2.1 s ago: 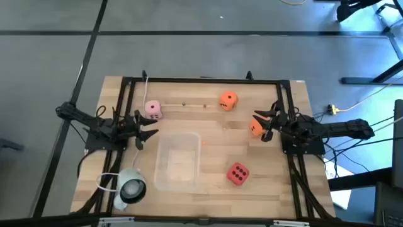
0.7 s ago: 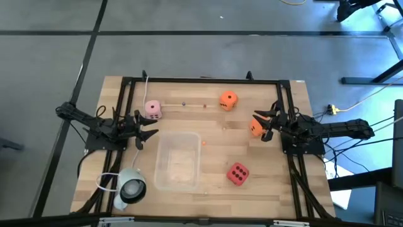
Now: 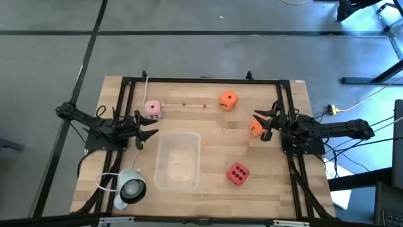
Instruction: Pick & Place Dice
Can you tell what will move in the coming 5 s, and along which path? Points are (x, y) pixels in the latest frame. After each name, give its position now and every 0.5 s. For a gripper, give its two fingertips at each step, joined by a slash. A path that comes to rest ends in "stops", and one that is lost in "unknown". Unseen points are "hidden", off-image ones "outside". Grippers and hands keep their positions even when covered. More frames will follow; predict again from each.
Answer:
robot's left gripper: (158, 122)/(159, 131) (157, 120)/(159, 128) (154, 115)/(154, 122) (151, 111)/(150, 115) (154, 110)/(154, 116) (165, 115)/(167, 125) (165, 113)/(167, 123) (165, 108)/(169, 119) (164, 101)/(170, 112) stops
robot's right gripper: (253, 115)/(254, 111) (254, 113)/(255, 110) (257, 109)/(256, 108) (258, 106)/(258, 105) (266, 98)/(269, 90) (264, 109)/(267, 99) (256, 123)/(259, 110) (255, 132)/(255, 117) (257, 132)/(259, 118) (257, 135)/(259, 121) (253, 132)/(263, 125)

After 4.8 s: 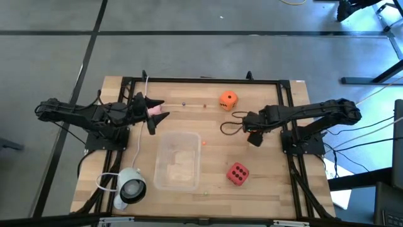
orange die: (259, 126) (259, 126) (260, 126) (261, 126) (262, 126) (262, 125) (263, 125) (263, 126) (262, 129) (258, 134) (249, 134)
robot's right gripper: (254, 133)/(262, 122) (248, 130)/(259, 123) (248, 128)/(259, 121) (250, 128)/(261, 120) (252, 131)/(262, 121) (254, 130)/(264, 121) (257, 128)/(262, 122) (257, 128)/(262, 123) (258, 130)/(260, 128) (256, 131)/(257, 130) (249, 130)/(250, 130)

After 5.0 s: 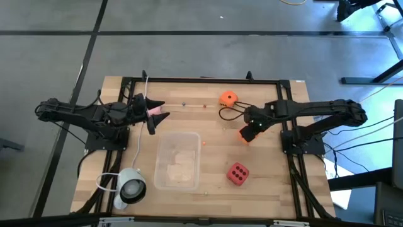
orange die: (249, 134) (228, 132) (215, 135) (202, 138) (190, 141) (188, 143) (187, 145) (184, 146) (184, 148) (187, 148) (188, 147)
robot's right gripper: (249, 130)/(250, 130) (232, 128)/(233, 128) (220, 125)/(220, 125) (208, 132)/(208, 132) (198, 135)/(198, 135) (194, 136)/(194, 136) (193, 140)/(193, 140) stops

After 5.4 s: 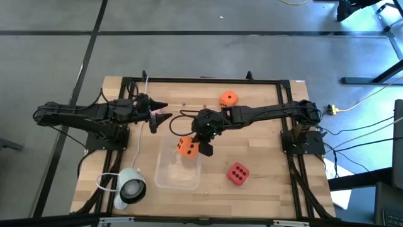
orange die: (188, 147) (183, 154) (182, 169) (182, 165) stops
robot's right gripper: (193, 141)/(193, 141) (192, 144)/(192, 138) (191, 146)/(193, 132) (199, 134)/(202, 121) (233, 123)/(238, 111) (234, 126)/(242, 119) (226, 128)/(235, 123) (218, 129)/(227, 124) (219, 130)/(227, 126) stops

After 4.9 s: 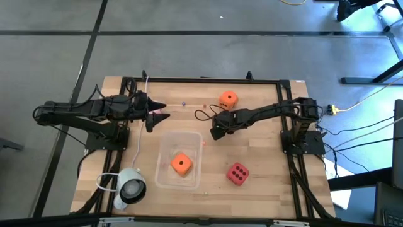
robot's left gripper: (167, 105)/(171, 114) (167, 105)/(171, 114) (167, 105)/(171, 114) (174, 108)/(178, 118) (188, 101)/(190, 115) (201, 97)/(205, 111) (215, 101)/(217, 117) (217, 104)/(219, 120) (219, 108)/(220, 124) (219, 112)/(220, 122) (220, 114)/(220, 121)
robot's right gripper: (220, 132)/(227, 129) (223, 130)/(227, 129) (222, 129)/(224, 129) (222, 127)/(223, 126) (226, 123)/(227, 122) (224, 115)/(224, 115) (222, 116)/(222, 115) (217, 117)/(217, 117) (216, 117)/(216, 117) (216, 116)/(216, 116) (214, 120)/(214, 119)

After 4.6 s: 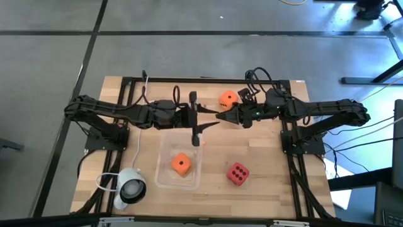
robot's left gripper: (219, 113)/(220, 121) (220, 115)/(220, 122) (219, 116)/(219, 124) (219, 114)/(219, 124) (219, 116)/(219, 126) (219, 118)/(219, 124) (219, 118)/(219, 119) (219, 118)/(219, 119) (218, 118)/(218, 119) (205, 110)/(206, 111) (183, 126)/(183, 127)

